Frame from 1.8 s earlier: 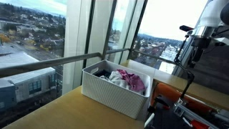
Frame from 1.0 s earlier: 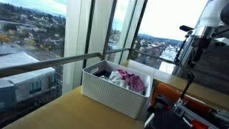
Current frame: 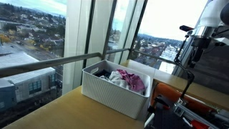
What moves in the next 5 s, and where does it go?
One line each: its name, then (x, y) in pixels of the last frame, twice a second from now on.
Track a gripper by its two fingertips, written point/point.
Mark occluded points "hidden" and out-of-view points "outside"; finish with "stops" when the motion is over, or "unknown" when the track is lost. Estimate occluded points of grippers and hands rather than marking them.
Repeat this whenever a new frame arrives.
gripper: (189, 65)/(191, 68) (189, 65)/(191, 68) (189, 65)/(191, 68) (189, 65)/(191, 68) (189, 65)/(191, 68) (189, 65)/(191, 68) (188, 64)/(190, 67) (172, 55)/(174, 59) (150, 50)/(149, 54) (135, 57)/(134, 62) (127, 71)/(125, 79)

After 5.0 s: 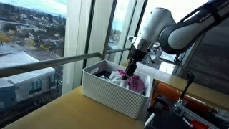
white textured towel: (117, 80) (117, 82) (117, 81) (126, 71) (131, 42) (127, 48) (95, 87) (88, 112) hidden hidden hidden
magenta garment: (133, 81) (132, 82) (132, 81) (139, 72) (141, 55) (148, 77) (119, 98) (109, 114) (101, 122) stops
gripper: (127, 71)/(125, 79) (122, 84)/(121, 91) (123, 83)/(122, 84) (130, 59)/(130, 60) (140, 22)/(141, 22) outside (105, 56)/(104, 57) (97, 88)/(97, 89) (97, 93)/(95, 100) (112, 46)/(108, 49) (118, 59)/(115, 63)

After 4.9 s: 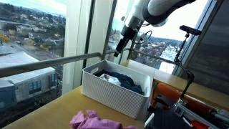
dark teal garment: (120, 82) (121, 83) (121, 83) (122, 80) (122, 69) (119, 54) (115, 52) (109, 82) (99, 107) (92, 121) (91, 121)
small white cloth: (109, 80) (111, 82) (111, 83) (112, 80) (113, 70) (112, 52) (109, 52) (100, 87) (87, 114) (75, 126) hidden
purple checkered garment: hidden hidden hidden hidden hidden hidden (113, 75) hidden (108, 91) (107, 92) (107, 92)
gripper: (119, 53)/(116, 57) (115, 75)/(112, 80) (115, 86)/(112, 91) (117, 82)/(115, 84) (123, 66)/(122, 67) (124, 46)/(123, 47) (117, 41)/(116, 43) (113, 71)/(113, 76) (101, 97)/(99, 102) (94, 116)/(92, 123) (97, 96)/(93, 110)

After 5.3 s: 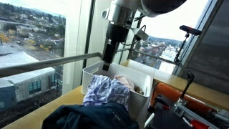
peach shirt: (124, 85) (124, 85) (124, 85) (125, 86) (124, 85) (123, 84) (122, 81) (119, 64) (113, 53) (107, 76) (99, 71)
red plush radish: hidden hidden hidden hidden hidden hidden (116, 80) (109, 57) (108, 32) (118, 14) (30, 78)
gripper: (110, 63)/(105, 70) (122, 53)/(118, 57) (117, 71)/(113, 76) (116, 87)/(112, 94) (117, 95)/(115, 100) (117, 88)/(117, 89) (123, 72)/(123, 72) (123, 45)/(123, 45) outside outside outside

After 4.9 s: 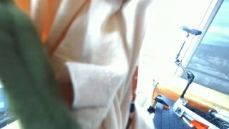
peach shirt: (98, 68) (102, 87) (106, 108) (107, 111) (106, 106) stops
red plush radish: (21, 79) (87, 71) (98, 96) (101, 98) (99, 96) stops
gripper: outside (108, 43)/(107, 43) (113, 84)/(113, 85) (115, 97)/(113, 102) (126, 64)/(122, 68) (133, 55)/(128, 58) (124, 72)/(119, 77) (119, 84)/(114, 89) (119, 91)/(115, 94) (119, 91)/(119, 92) (121, 97)/(120, 98)

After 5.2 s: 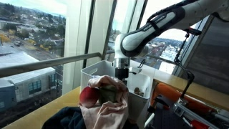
dark teal garment: (91, 120) (90, 121) (90, 121) (90, 121) (90, 121) (90, 121) (91, 123) (91, 125) stops
purple checkered garment: (106, 93) (105, 95) (105, 95) (105, 95) (105, 95) (114, 88) (109, 67) (106, 83) (102, 106) (100, 112) (98, 115)
peach shirt: (105, 106) (104, 107) (104, 107) (104, 107) (104, 107) (104, 107) (85, 109) hidden hidden hidden hidden
red plush radish: (98, 96) (96, 97) (96, 97) (96, 97) (96, 97) (96, 97) (72, 121) hidden hidden hidden hidden
brown plush animal: (136, 95) (136, 97) (136, 97) (136, 97) (135, 98) (138, 85) (137, 51) (142, 73) (148, 105) (143, 109) (136, 109)
gripper: (122, 99)/(120, 101) (125, 97)/(121, 103) (127, 100)/(124, 106) (128, 105)/(126, 108) (129, 100)/(129, 101) (132, 78)/(132, 79) (129, 36)/(130, 35) outside (129, 85)/(131, 90) (124, 82)/(124, 84) (120, 95)/(120, 97)

